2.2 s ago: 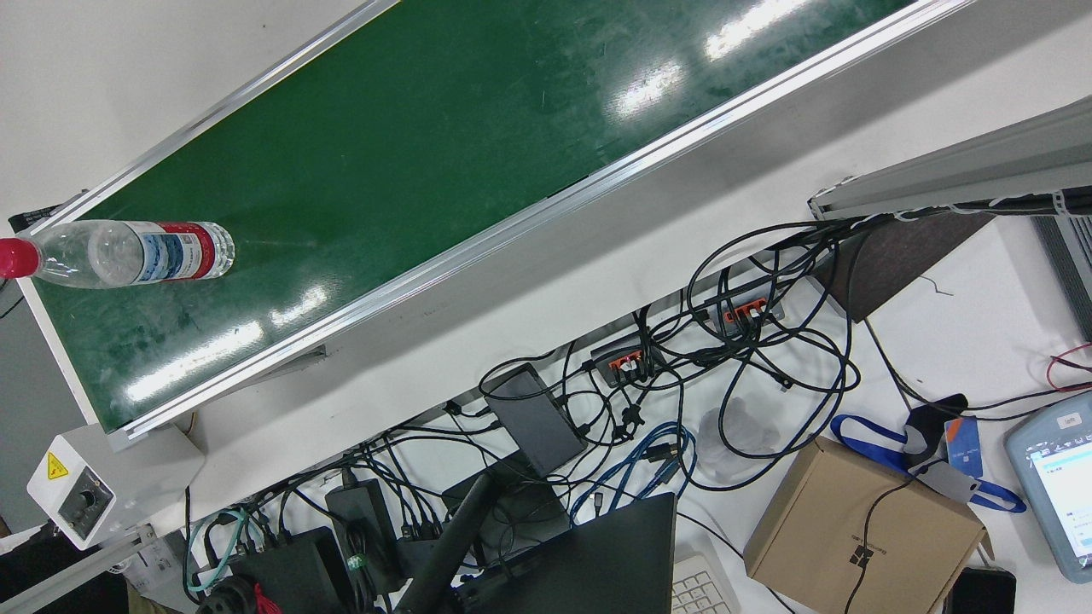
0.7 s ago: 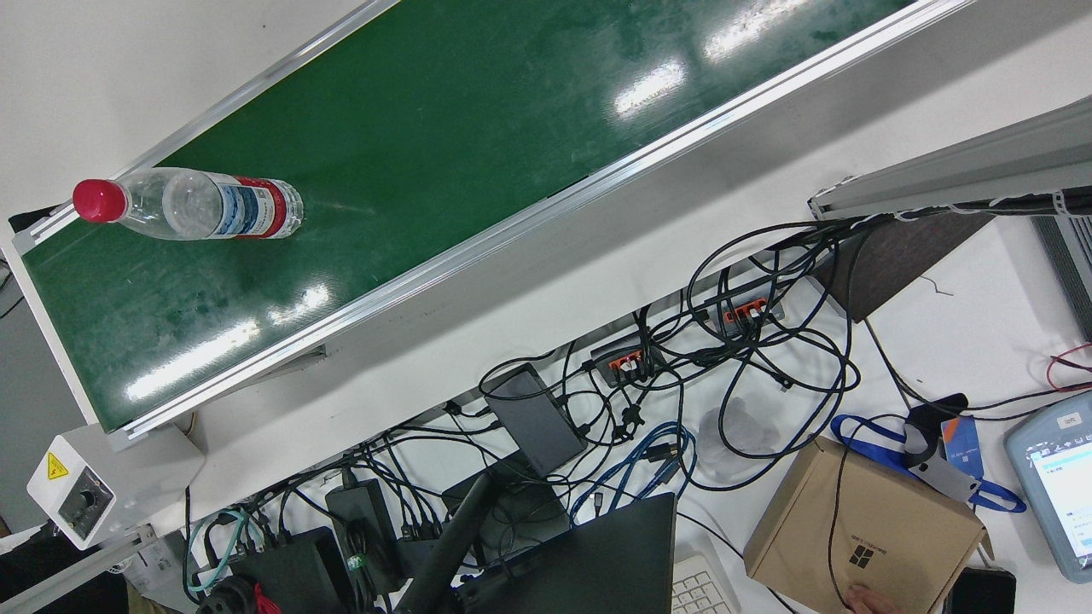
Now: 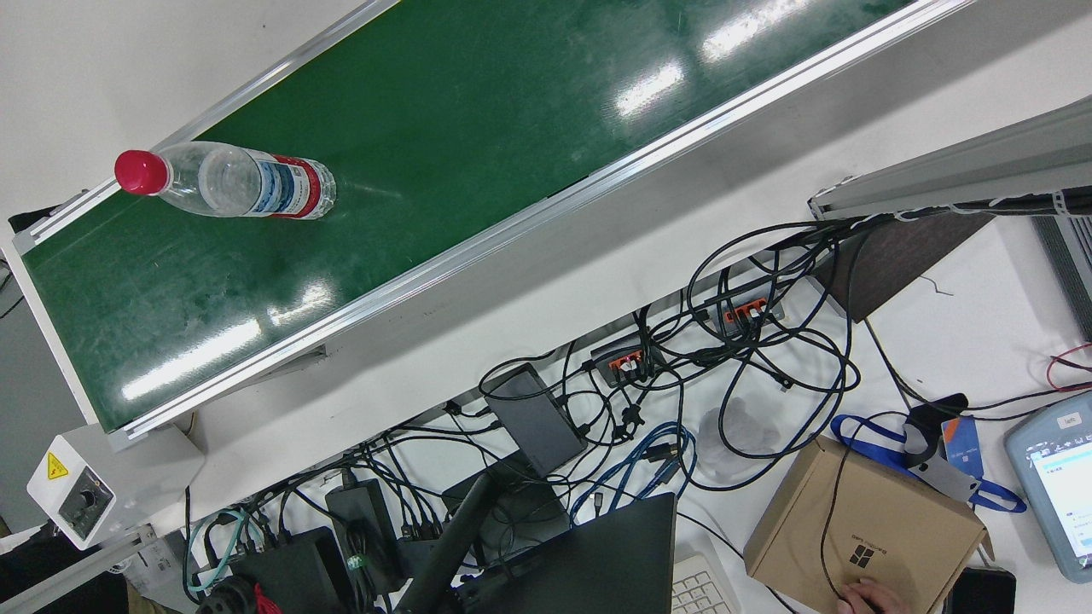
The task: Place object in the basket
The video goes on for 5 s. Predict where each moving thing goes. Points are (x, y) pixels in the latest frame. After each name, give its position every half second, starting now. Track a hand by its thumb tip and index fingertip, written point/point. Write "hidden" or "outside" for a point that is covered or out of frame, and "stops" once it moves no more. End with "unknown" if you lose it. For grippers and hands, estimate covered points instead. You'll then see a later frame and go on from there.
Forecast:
clear water bottle with red cap: (235, 182) (267, 163) (298, 144) (328, 126) (358, 107) (389, 87) (421, 67) (456, 49) (491, 32) (525, 15) (564, 2)
human hand: (840, 605)/(845, 588) outside outside outside outside outside outside outside outside (862, 612)/(872, 597) (847, 612)/(859, 595)

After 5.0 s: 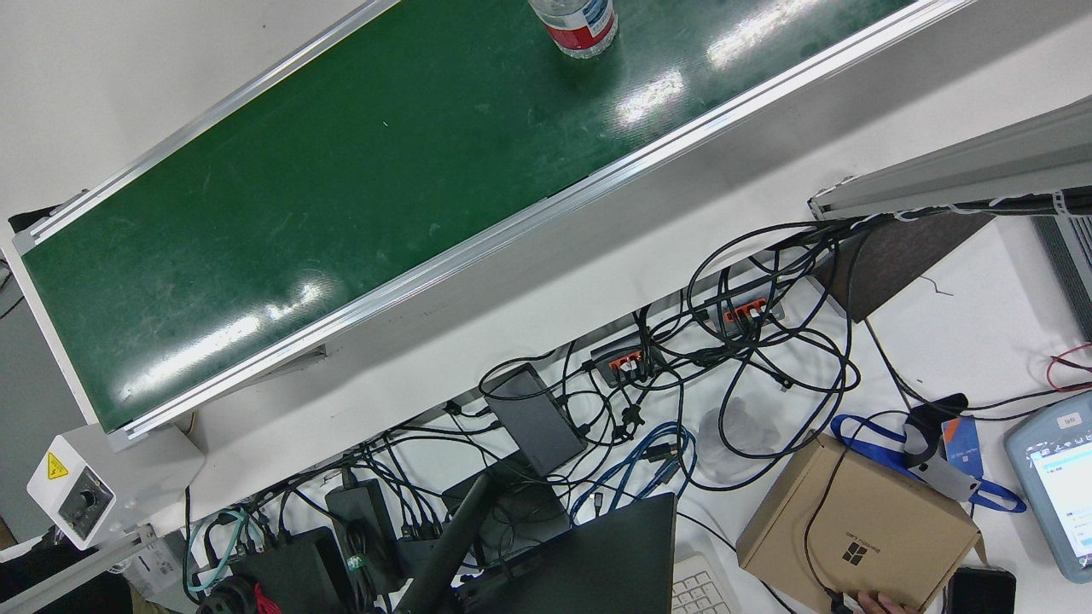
clear water bottle with red cap: (565, 2) (609, 3) hidden hidden hidden hidden hidden hidden hidden hidden hidden
human hand: (846, 612)/(858, 595) (846, 612)/(858, 595) (846, 612)/(858, 595) (846, 612)/(858, 595) (846, 612)/(858, 595) (846, 612)/(858, 595) (846, 612)/(858, 595) (844, 612)/(858, 595) (843, 611)/(858, 594) (839, 608)/(856, 591) (827, 595)/(846, 580)

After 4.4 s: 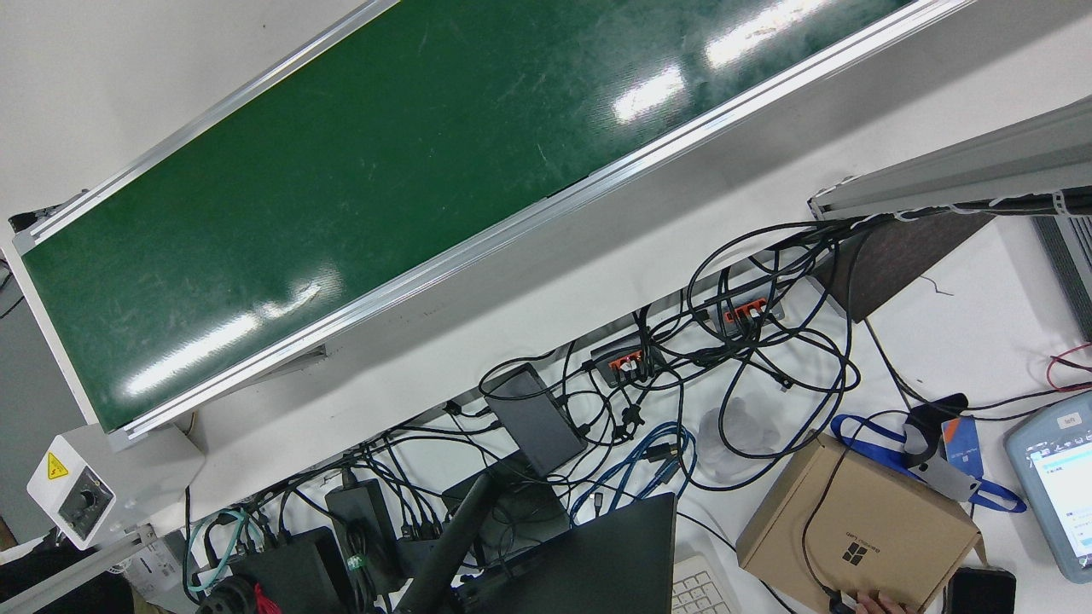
thin black cable: (831, 478) (832, 476) (832, 475) (836, 475) (889, 482) (893, 485) (888, 488) stops
human hand: (841, 611)/(858, 594) (829, 597)/(848, 582) (817, 584)/(837, 570) (805, 571)/(828, 559) outside outside outside outside outside outside outside

